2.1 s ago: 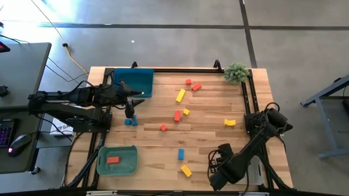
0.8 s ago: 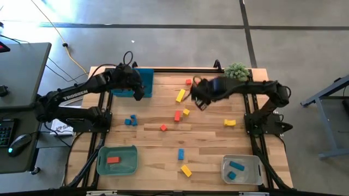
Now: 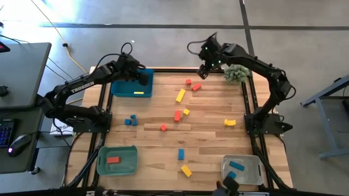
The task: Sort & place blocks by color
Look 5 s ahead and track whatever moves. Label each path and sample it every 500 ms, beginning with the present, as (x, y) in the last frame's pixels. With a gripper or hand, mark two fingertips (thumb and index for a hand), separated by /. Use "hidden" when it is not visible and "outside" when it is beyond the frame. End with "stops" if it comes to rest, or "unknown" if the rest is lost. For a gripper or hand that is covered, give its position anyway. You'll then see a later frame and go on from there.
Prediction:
robot's left gripper: (143, 75)/(147, 76) (147, 73)/(151, 75) (137, 92)/(142, 94) (130, 103)/(135, 105) (131, 108)/(136, 110) (131, 112)/(137, 114) (131, 114)/(137, 115) (131, 119)/(137, 119) (133, 122)/(139, 122) (134, 123)/(140, 123) (138, 122)/(139, 123)
robot's right gripper: (201, 69)/(204, 65) (194, 59)/(197, 55) (192, 60)/(196, 56) (190, 67)/(194, 63) (187, 78)/(191, 74) (187, 81)/(190, 77) (187, 82)/(190, 77) (188, 82)/(190, 78) stops

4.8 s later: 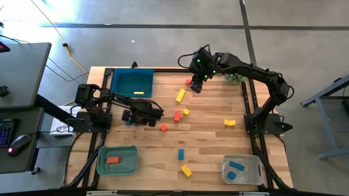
blue arch block: (135, 121) hidden hidden hidden (161, 107) (165, 105) (169, 102) (171, 103) (173, 103) (174, 103) hidden
robot's left gripper: (137, 122)/(140, 123) (142, 122)/(142, 122) (150, 120)/(150, 120) (158, 113)/(158, 113) (160, 111)/(160, 111) (165, 109)/(165, 109) (170, 105)/(170, 105) (171, 104)/(171, 104) (171, 102)/(171, 103) (169, 101)/(169, 107) (167, 100)/(166, 107)
robot's right gripper: (190, 84)/(192, 79) (190, 84)/(192, 79) (190, 86)/(193, 82) (187, 98)/(190, 93) (177, 106)/(178, 100) (168, 103)/(169, 95) (168, 106)/(169, 98) (168, 105)/(169, 98) (168, 103)/(169, 99) (173, 105)/(174, 101) (191, 123)/(192, 119)

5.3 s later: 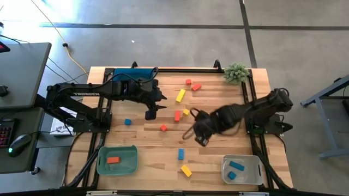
robot's left gripper: (167, 100)/(166, 107) (168, 101)/(168, 108) (170, 112)/(170, 119) (169, 121)/(169, 127) (165, 120)/(167, 126) (162, 122)/(165, 127) (161, 125)/(164, 130) (162, 127)/(163, 129) (155, 127)/(156, 130) (147, 118)/(148, 121) (138, 115)/(139, 118)
robot's right gripper: (203, 132)/(205, 129) (218, 148)/(221, 145) (231, 162)/(233, 159) (239, 171)/(242, 166) (240, 173)/(245, 167) (239, 172)/(244, 166) (238, 171)/(243, 165) (235, 170)/(240, 164) (219, 154)/(223, 147) (207, 130)/(209, 123) (196, 112)/(196, 106)

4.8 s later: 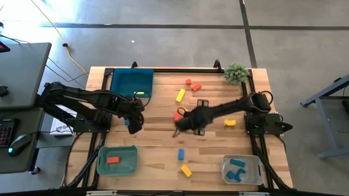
red cube: hidden (133, 116) hidden hidden hidden hidden hidden hidden (127, 158) stops
human hand: outside outside outside outside (185, 195)/(195, 192) (184, 195)/(191, 191) (183, 194)/(188, 190) (183, 194)/(187, 189) (184, 192)/(187, 188) (188, 193)/(192, 189) (196, 195)/(200, 192)
robot's left gripper: (140, 116)/(141, 119) (133, 114)/(134, 117) (127, 120)/(128, 122) (119, 136)/(121, 138) (119, 150)/(122, 153) (119, 155)/(123, 160) (118, 156)/(124, 162) (121, 151)/(126, 156) (126, 139)/(130, 143) stops
robot's right gripper: (201, 119)/(202, 112) (189, 105)/(189, 99) (185, 97)/(182, 92) (181, 94)/(177, 89) (181, 97)/(177, 93) (183, 97)/(178, 93) (183, 99)/(178, 95) (182, 98)/(178, 94) (184, 96)/(179, 92) (184, 95)/(180, 92) (188, 97)/(186, 95)

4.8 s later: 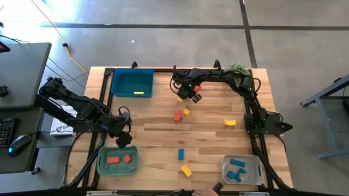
long yellow block: (182, 96) (182, 96) (181, 97) (175, 90) (166, 85) (157, 79) (156, 78) hidden hidden hidden (140, 76)
human hand: (193, 195)/(196, 192) (201, 195)/(205, 193) outside outside outside outside outside outside outside outside outside
robot's left gripper: (126, 138)/(130, 143) (129, 133)/(133, 138) (135, 118)/(139, 123) (136, 101)/(140, 105) (138, 83)/(143, 85) (147, 77)/(151, 78) (153, 77)/(156, 78) (155, 75)/(158, 76) (156, 75)/(157, 75) (150, 77)/(150, 77) (137, 78)/(137, 79)
robot's right gripper: (188, 97)/(185, 94) (186, 97)/(185, 95) (186, 99)/(185, 96) (181, 93)/(180, 90) (171, 85)/(170, 82) (165, 82)/(165, 79) (165, 81)/(165, 77) (160, 77)/(160, 74) (160, 77)/(160, 74) (164, 84)/(164, 80) (178, 86)/(178, 82)

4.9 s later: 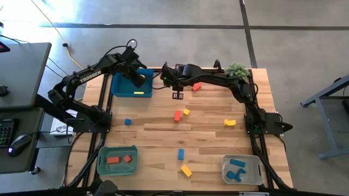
long yellow block: (140, 76) hidden hidden (134, 83) stops
red cube: hidden hidden (188, 82) (188, 82) (188, 82) (188, 82) (188, 82) (188, 82) hidden hidden (173, 89)
human hand: outside outside outside (222, 188)/(217, 174) (211, 186)/(208, 175) (204, 187)/(201, 176) (203, 185)/(199, 174) (204, 187)/(201, 176) (204, 192)/(202, 184) outside outside
robot's left gripper: (138, 78)/(138, 78) (133, 84)/(134, 84) (132, 85)/(134, 87) (132, 83)/(136, 86) (137, 74)/(141, 77) (137, 73)/(141, 76) (137, 73)/(141, 76) (137, 73)/(141, 76) (140, 75)/(143, 78) (145, 81)/(148, 83) (151, 88)/(151, 89)
robot's right gripper: (176, 86)/(176, 82) (187, 81)/(188, 77) (193, 74)/(195, 71) (195, 71)/(196, 66) (195, 81)/(194, 75) (189, 84)/(189, 79) (189, 85)/(188, 79) (190, 84)/(190, 81) (186, 86)/(186, 84) (179, 88)/(179, 85) (174, 92)/(173, 88)

